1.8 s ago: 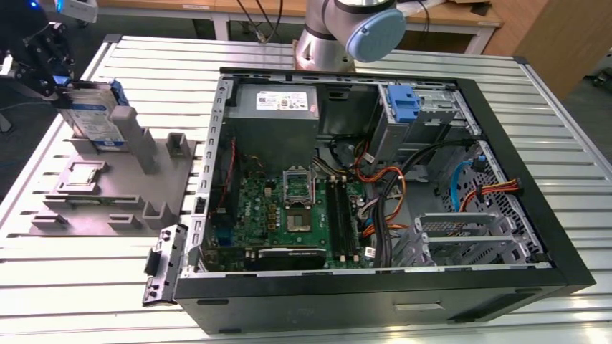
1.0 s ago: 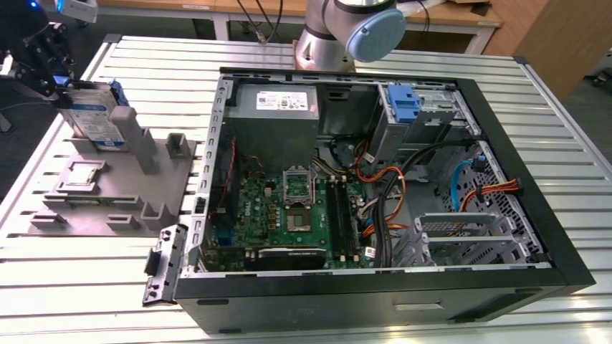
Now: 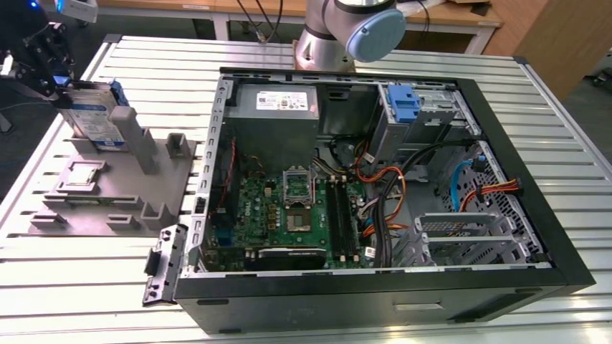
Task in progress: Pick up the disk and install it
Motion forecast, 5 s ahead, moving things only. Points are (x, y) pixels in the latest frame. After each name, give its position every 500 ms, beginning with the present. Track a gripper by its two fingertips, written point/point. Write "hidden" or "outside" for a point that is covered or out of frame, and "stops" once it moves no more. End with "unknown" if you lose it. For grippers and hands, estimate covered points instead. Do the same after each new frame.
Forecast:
gripper: (72, 97)/(64, 108) (72, 97)/(64, 108) (73, 95)/(63, 109) (73, 96)/(64, 109) (72, 97)/(65, 108) (72, 97)/(65, 108) (71, 95)/(64, 107) (70, 94)/(63, 105) (69, 92)/(61, 103) (68, 90)/(60, 101) (66, 86)/(58, 98)

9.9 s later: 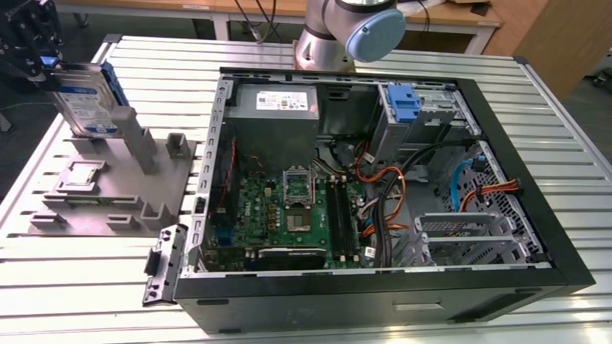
gripper: (61, 79)/(53, 91) (61, 79)/(52, 90) (61, 78)/(52, 90) (60, 77)/(51, 88) (58, 74)/(49, 85) (57, 72)/(48, 84) stops

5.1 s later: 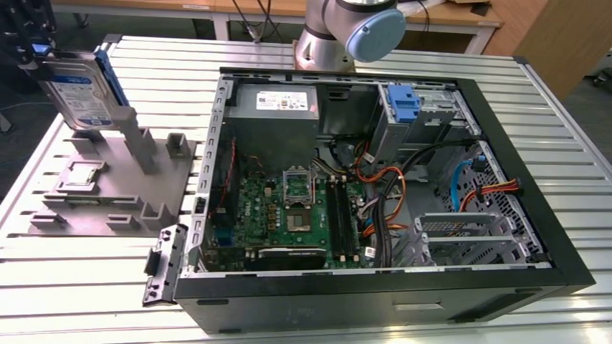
hard disk in blue caddy: (86, 91) (85, 90) (84, 88) (83, 86) (81, 84) (80, 82) (80, 80) (79, 79) stops
gripper: (55, 69)/(46, 80) (54, 67)/(45, 78) (53, 65)/(43, 77) (51, 63)/(42, 75) (50, 61)/(40, 72) (48, 58)/(39, 70) (47, 56)/(37, 68) (46, 55)/(37, 67) stops

